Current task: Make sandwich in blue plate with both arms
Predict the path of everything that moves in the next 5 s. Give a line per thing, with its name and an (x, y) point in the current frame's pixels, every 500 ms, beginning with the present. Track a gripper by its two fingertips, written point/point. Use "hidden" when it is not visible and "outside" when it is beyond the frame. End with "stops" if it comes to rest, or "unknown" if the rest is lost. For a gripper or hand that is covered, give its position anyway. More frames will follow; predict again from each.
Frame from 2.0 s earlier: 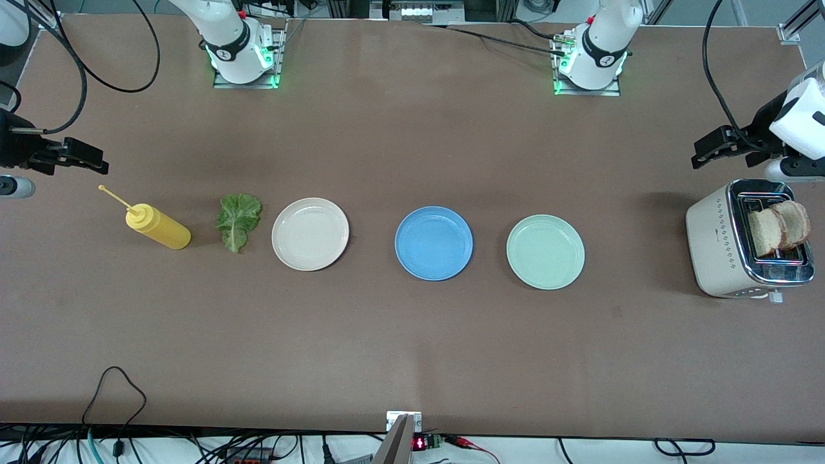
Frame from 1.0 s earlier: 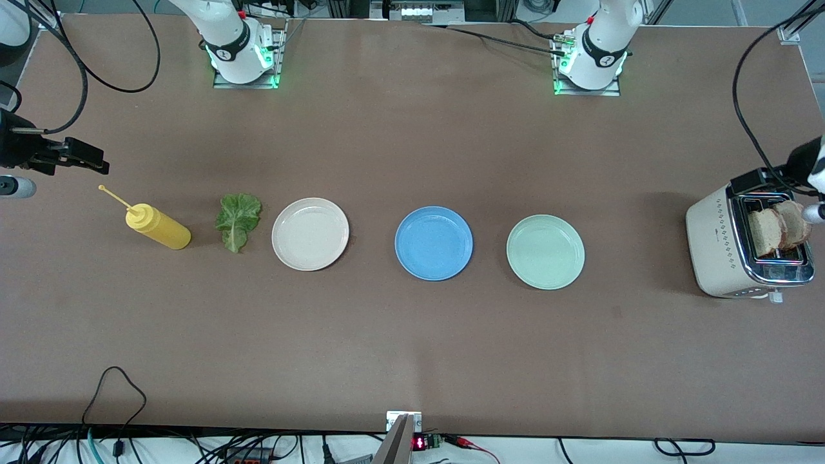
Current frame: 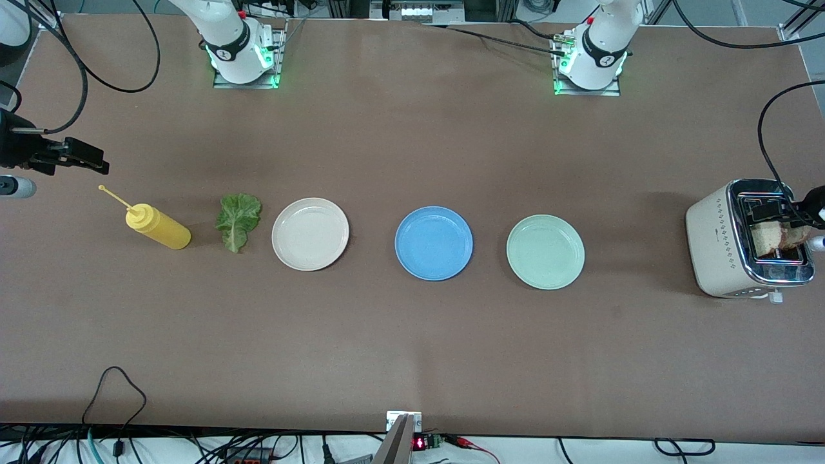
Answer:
bread slice: (766, 233) (766, 233) (766, 233) (770, 232) (686, 223) (601, 215) (474, 231) (441, 248) (427, 247) (422, 242) (423, 240)
robot's left gripper: (750, 221)/(791, 224) (751, 224)/(784, 226) (756, 227)/(774, 228) (771, 227)/(775, 228) (780, 186)/(785, 188) (623, 201)/(627, 203) (479, 222)/(483, 222) (444, 242)/(448, 242) (429, 239)/(432, 239) (424, 233)/(427, 233) (423, 231)/(430, 231)
robot's right gripper: (55, 170)/(105, 170) (56, 171)/(106, 170) (84, 177)/(131, 174) (108, 175)/(153, 171) (144, 190)/(185, 188) (175, 214)/(211, 214) (203, 235)/(237, 232) (209, 243)/(242, 242) (212, 243)/(244, 242) (223, 242)/(236, 242) (223, 246)/(224, 246)

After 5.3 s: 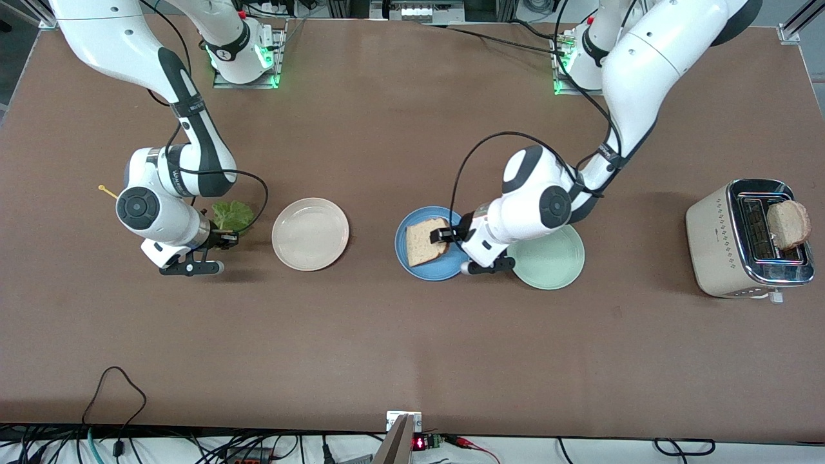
green lettuce leaf: (232, 219) (252, 216) (311, 210) (393, 215) (429, 228) (441, 229) (442, 232) stops
robot's left gripper: (432, 239)/(449, 238) (477, 256)/(506, 250) (553, 255)/(590, 250) (613, 264)/(659, 266) (674, 261)/(723, 262) (711, 204)/(764, 203) (698, 181)/(749, 179) (691, 180)/(742, 179) (692, 180)/(742, 179) (700, 183)/(751, 181) (701, 184)/(751, 181)
robot's right gripper: (222, 246)/(224, 246) (229, 244)/(230, 244) (296, 236)/(298, 236) (372, 235)/(373, 236) (404, 251)/(404, 252) (417, 243)/(418, 244) (412, 240)/(419, 252) (400, 243)/(417, 270) (337, 249)/(363, 271) (243, 220)/(278, 233) (150, 185)/(190, 179)

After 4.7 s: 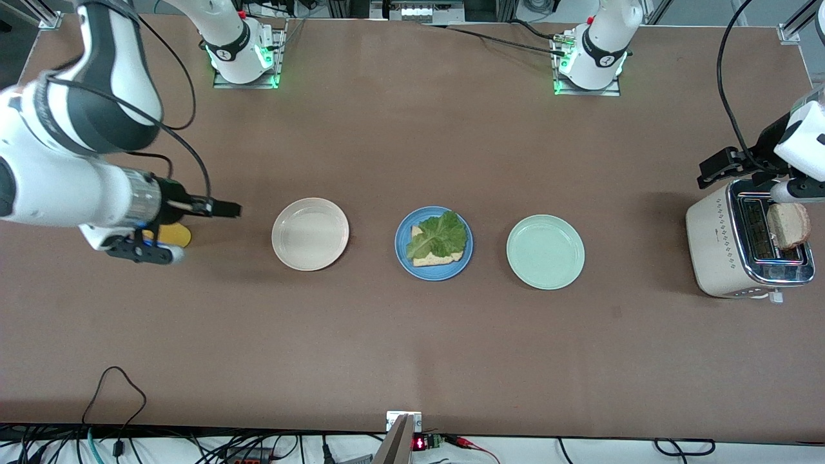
yellow mustard squeeze bottle: (157, 226) (157, 226) (157, 226) (157, 226) (157, 226) (157, 226) (157, 226) (157, 226) (158, 227) (163, 232) (165, 247)
robot's right gripper: (199, 205)/(237, 211) (109, 175)/(147, 158) (49, 176)/(76, 143) (52, 196)/(70, 159) (75, 212)/(88, 176) (103, 228)/(113, 194) (140, 241)/(148, 208) (152, 248)/(159, 215) (164, 250)/(170, 217) (179, 249)/(182, 225) (183, 263)/(186, 241)

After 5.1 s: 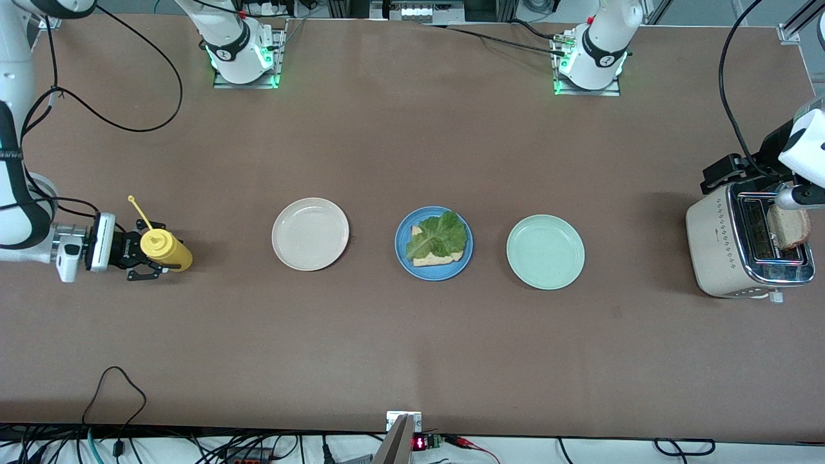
bread slice: (788, 226) (788, 226) (788, 226) (788, 226) (787, 225) (786, 224) (788, 222) (773, 214) (582, 222) (486, 230) (426, 235)
yellow mustard squeeze bottle: (165, 249) (206, 244) (284, 224) (340, 215) (355, 225) (346, 238) (277, 237) (161, 223) (138, 216) (140, 215) (149, 216)
robot's left gripper: (704, 190)/(754, 187) (707, 194)/(756, 191) (763, 212)/(808, 206) (791, 217)/outside (785, 215)/(822, 220) (784, 216)/(801, 219) (794, 216)/(798, 216) (794, 199)/(800, 201) (587, 211)/(591, 212) (475, 218)/(477, 218) (432, 221)/(435, 221)
robot's right gripper: (181, 265)/(184, 243) (199, 269)/(203, 244) (279, 241)/(285, 217) (329, 232)/(332, 211) (356, 235)/(359, 216) (344, 249)/(349, 230) (257, 256)/(266, 233) (161, 245)/(166, 221) (151, 235)/(154, 213) (159, 228)/(163, 207) (165, 231)/(169, 211)

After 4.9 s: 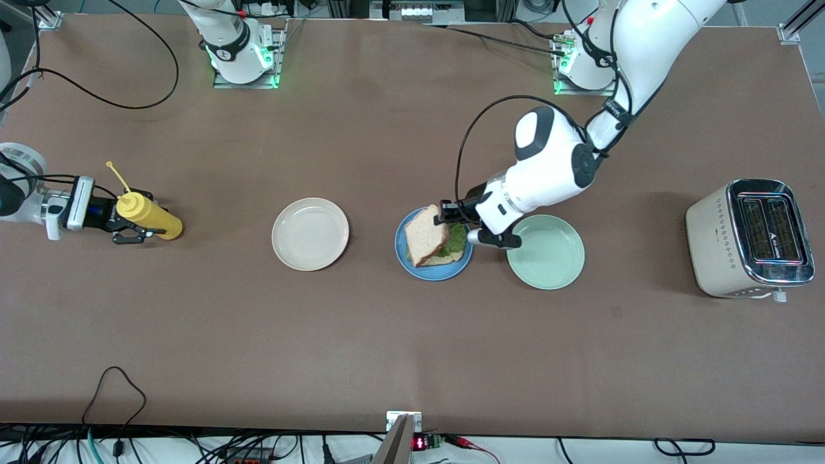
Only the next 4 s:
robot's left gripper: (435, 222)/(437, 222) (433, 221)/(435, 221) (433, 221)/(441, 222) (442, 229)/(467, 232) (476, 239)/(502, 244) (565, 252)/(599, 262) (658, 257)/(703, 261) (702, 207)/(755, 207) (696, 179)/(748, 178)
robot's right gripper: (166, 231)/(169, 211) (151, 238)/(160, 206) (122, 240)/(134, 207) (81, 242)/(95, 205) (26, 230)/(47, 187) (66, 189)/(106, 151) (107, 178)/(157, 167) (97, 178)/(146, 173) (85, 167)/(133, 163)

